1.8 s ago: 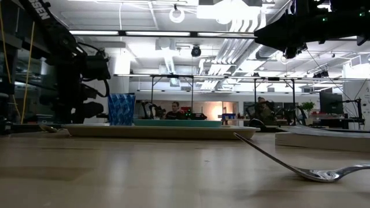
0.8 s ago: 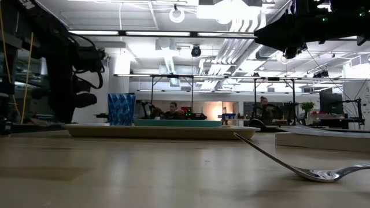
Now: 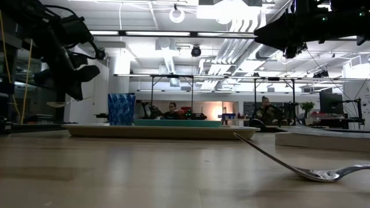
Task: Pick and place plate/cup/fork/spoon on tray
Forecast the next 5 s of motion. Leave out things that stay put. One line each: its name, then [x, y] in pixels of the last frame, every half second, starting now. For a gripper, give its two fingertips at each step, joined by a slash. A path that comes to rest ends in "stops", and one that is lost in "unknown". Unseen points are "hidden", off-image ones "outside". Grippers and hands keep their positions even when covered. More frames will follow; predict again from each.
metal spoon with orange handle tip: [69, 102] [69, 102] [77, 92] [85, 83] [106, 59] [120, 47] [124, 35] [125, 30] [126, 28] [129, 31] [138, 43]
robot's left gripper: [81, 99]/[81, 99] [81, 99]/[81, 99] [89, 95]/[89, 95] [96, 80]/[96, 80] [118, 56]/[118, 56] [134, 40]/[134, 40] [137, 28]/[137, 28] [137, 24]/[137, 24] [138, 23]/[138, 23] [142, 22]/[142, 22] [145, 35]/[145, 35]

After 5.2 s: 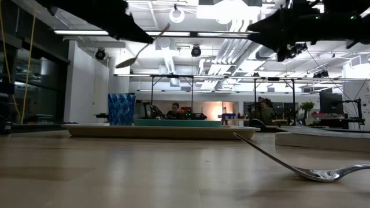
metal spoon with orange handle tip: [142, 50] [162, 63] [170, 64] [174, 66] [181, 69] [183, 68] [188, 66] [200, 64] [209, 49] [204, 10] [183, 1]
robot's left gripper: [153, 41]/[153, 41] [171, 59]/[171, 59] [174, 60]/[174, 60] [174, 64]/[174, 64] [184, 61]/[184, 61] [186, 60]/[186, 60] [184, 60]/[184, 60] [163, 44]/[164, 48] [151, 35]/[152, 27] [148, 15]/[148, 3] [156, 7]/outside
robot's right gripper: [246, 29]/[246, 37] [222, 43]/[223, 52] [191, 46]/[195, 61] [189, 39]/[191, 57] [192, 54]/[194, 58] [187, 47]/[189, 48] [188, 47]/[188, 47] [205, 47]/[205, 47] [223, 29]/[223, 29] outside outside

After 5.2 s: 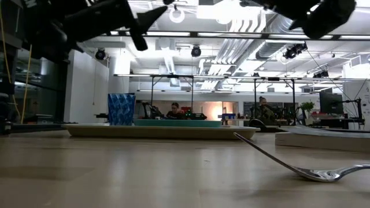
metal spoon with orange handle tip: [172, 0] hidden hidden hidden hidden hidden hidden hidden [151, 3] [163, 9] [170, 14]
robot's left gripper: [166, 5]/outside outside outside outside outside outside outside outside outside outside outside
robot's right gripper: outside outside outside outside outside outside [188, 16]/[192, 19] [172, 10]/[168, 25] [167, 8]/[155, 29] [168, 5]/[155, 27] [166, 18]/[160, 28]

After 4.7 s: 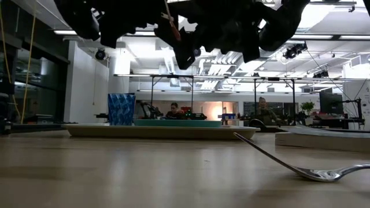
metal spoon with orange handle tip: [168, 10] [172, 16] [182, 22] [210, 13] hidden hidden [203, 38] [201, 41] [188, 41] [158, 38] [115, 66]
robot's left gripper: outside outside [172, 10]/[166, 4] [185, 43]/[185, 39] [191, 23]/[192, 18] [188, 27]/[193, 16] [193, 36]/[201, 26] [194, 40]/[195, 39] [182, 48]/[182, 48] [166, 35]/[166, 35] [123, 61]/[123, 61]
robot's right gripper: [170, 8]/[156, 31] [164, 29]/[163, 30] [177, 46]/[177, 46] [211, 49]/[211, 49] [213, 59]/[213, 59] [205, 60]/[205, 60] [194, 66]/[194, 66] [199, 70]/[199, 70] [198, 71]/[205, 65] [215, 80]/[224, 70] [218, 81]/[228, 73]

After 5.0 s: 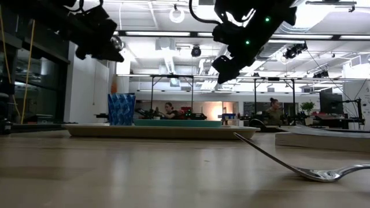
metal spoon with orange handle tip: [115, 65] [107, 90] [84, 79] [76, 65] [84, 58] [97, 53] [117, 52] [128, 49] [131, 55] [137, 59] [139, 59]
robot's left gripper: [124, 60]/[124, 60] [115, 93]/[115, 93] [113, 79]/[113, 79] [93, 68]/[93, 68] [120, 47]/[120, 47] [126, 56]/[126, 56] [145, 60]/[145, 60] [153, 57]/[153, 57] [155, 65]/[155, 65] [158, 66]/[158, 66] [159, 65]/[158, 68]
robot's right gripper: [219, 82]/[229, 73] [212, 82]/[222, 76] [212, 82]/[222, 76] [184, 70]/[187, 74] [146, 32]/[155, 58] [145, 29]/[153, 57] [149, 43]/[156, 65] [150, 47]/[156, 63] [152, 54]/[155, 63] [157, 66]/[158, 67] [161, 73]/[161, 73]

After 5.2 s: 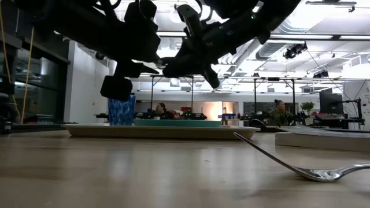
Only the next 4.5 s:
metal spoon with orange handle tip: [139, 60] [151, 58] [173, 67] [194, 69] [186, 69] [173, 66] [170, 69] [160, 77] [130, 74] [120, 76]
robot's left gripper: [161, 64]/[159, 72] [162, 57]/[158, 74] [168, 41]/[165, 57] [165, 28]/[165, 25] [160, 59]/[160, 47] [159, 87]/[160, 77] [160, 80]/[160, 80] [148, 89]/[148, 89] [121, 81]/[121, 81] [115, 84]/[115, 84]
robot's right gripper: [164, 73]/[164, 73] [181, 71]/[181, 71] [191, 79]/[191, 79] [229, 68]/[229, 68] [214, 70]/[214, 70] [205, 66]/[205, 66] [207, 67]/[207, 67] [212, 69]/[213, 70] [239, 77]/[242, 75] [235, 76]/[239, 72]

